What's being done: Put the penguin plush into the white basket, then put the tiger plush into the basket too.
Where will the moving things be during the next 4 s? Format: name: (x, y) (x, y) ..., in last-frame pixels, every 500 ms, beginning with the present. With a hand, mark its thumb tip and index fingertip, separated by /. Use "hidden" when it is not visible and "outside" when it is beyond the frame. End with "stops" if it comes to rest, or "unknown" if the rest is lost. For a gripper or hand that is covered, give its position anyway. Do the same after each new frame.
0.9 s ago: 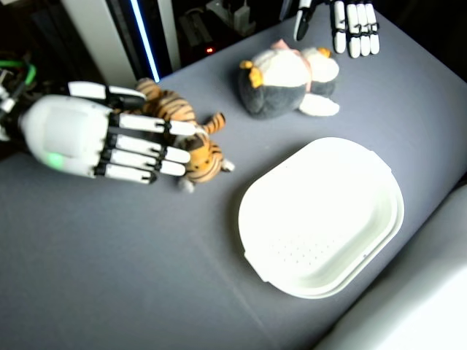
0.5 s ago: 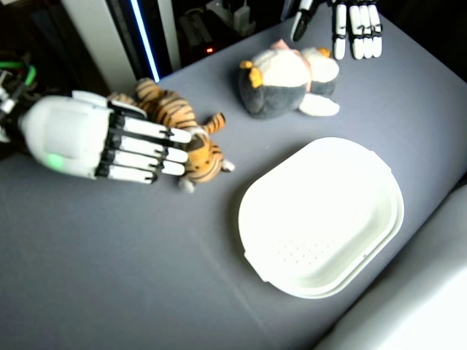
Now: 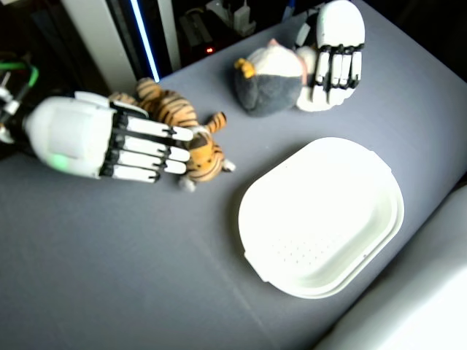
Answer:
grey and white penguin plush: (287, 80) (303, 61) (333, 110) (364, 159) (360, 164) stops
orange striped tiger plush: (182, 133) (182, 133) (182, 133) (182, 133) (182, 133) (182, 133) (187, 140) (230, 179) (283, 224)
left robot hand: (147, 115)/(192, 135) (148, 115)/(191, 138) (148, 116)/(190, 138) (148, 117)/(190, 138) (143, 103)/(191, 100) (150, 106)/(196, 97) (160, 117)/(199, 118) (209, 130)/(260, 127) (267, 144)/(334, 133)
right robot hand: (298, 51)/(317, 101) (323, 36)/(341, 61) (335, 71)/(379, 97) (347, 106)/(417, 134) (325, 64)/(374, 73) (317, 51)/(363, 54) (309, 50)/(357, 59) (306, 51)/(354, 63) (305, 53)/(352, 65)

